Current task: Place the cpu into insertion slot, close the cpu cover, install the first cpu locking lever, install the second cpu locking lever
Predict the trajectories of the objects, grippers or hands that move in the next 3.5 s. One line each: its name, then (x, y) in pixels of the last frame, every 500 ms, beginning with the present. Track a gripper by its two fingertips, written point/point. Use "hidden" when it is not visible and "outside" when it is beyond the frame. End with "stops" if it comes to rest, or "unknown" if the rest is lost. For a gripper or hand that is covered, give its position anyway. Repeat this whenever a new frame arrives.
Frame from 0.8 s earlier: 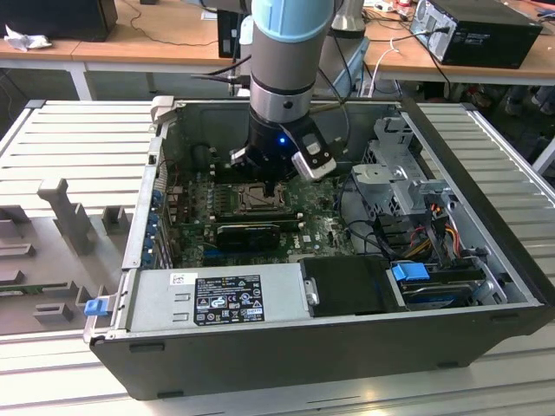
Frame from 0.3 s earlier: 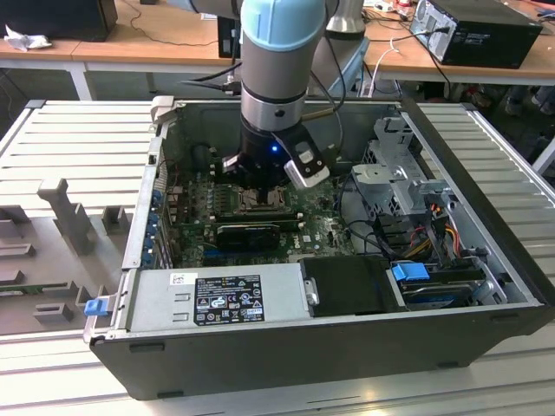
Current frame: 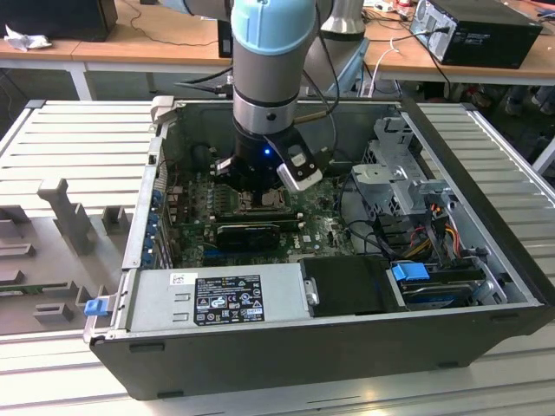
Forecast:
gripper: (257, 214)/(256, 214) (251, 220)/(251, 220) (247, 224)/(247, 224) (243, 225)/(242, 225) (240, 225)/(240, 226) stops

